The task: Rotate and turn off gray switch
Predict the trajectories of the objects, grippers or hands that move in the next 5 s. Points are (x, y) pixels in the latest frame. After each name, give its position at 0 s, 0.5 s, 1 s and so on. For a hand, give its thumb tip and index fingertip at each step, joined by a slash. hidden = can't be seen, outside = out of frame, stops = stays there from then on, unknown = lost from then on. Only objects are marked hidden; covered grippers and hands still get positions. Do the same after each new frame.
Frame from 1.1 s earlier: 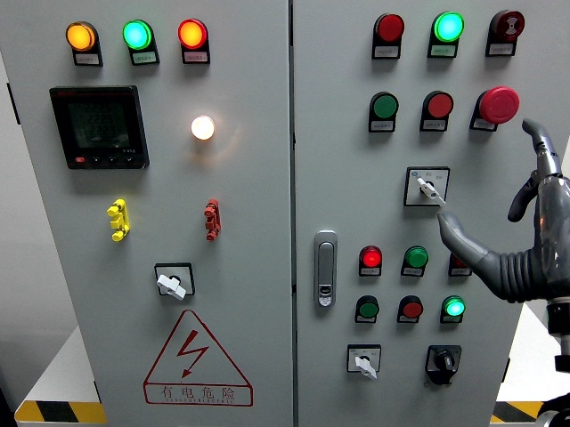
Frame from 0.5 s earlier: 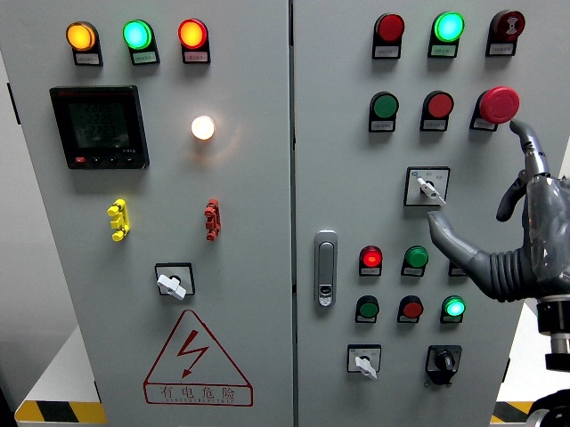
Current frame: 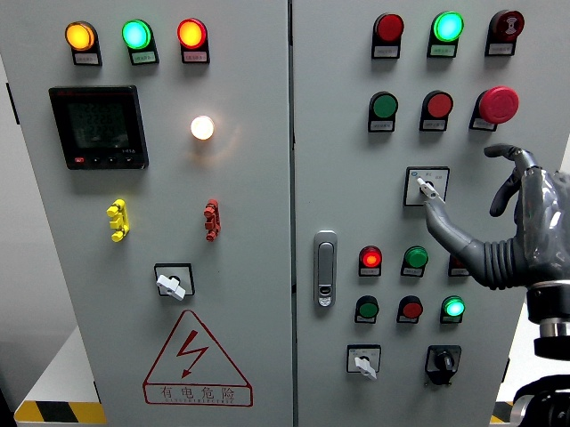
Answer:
gray robot hand: (430, 202)/(487, 151) (423, 203)/(468, 181) (411, 206)/(454, 190) (407, 206)/(449, 196) (406, 207)/(448, 198) (404, 207)/(446, 201) (400, 204)/(442, 198) (401, 201)/(440, 198) (415, 191)/(437, 198) (415, 187)/(434, 198) (414, 188)/(433, 201)

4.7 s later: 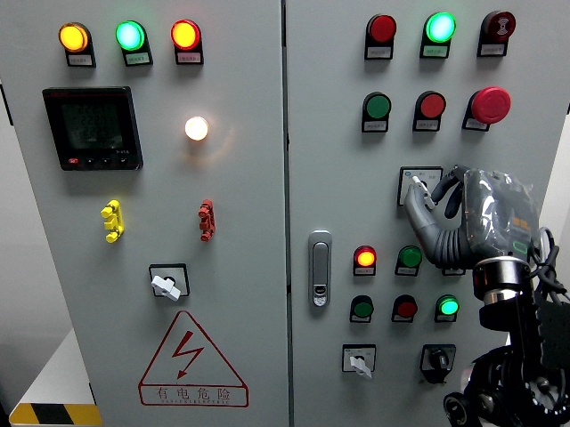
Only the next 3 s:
gray robot hand: (414, 186)/(434, 198) (414, 190)/(432, 203) (416, 191)/(432, 206) (420, 184)/(432, 196) (411, 188)/(437, 182) (401, 212)/(450, 167) (418, 228)/(487, 147)

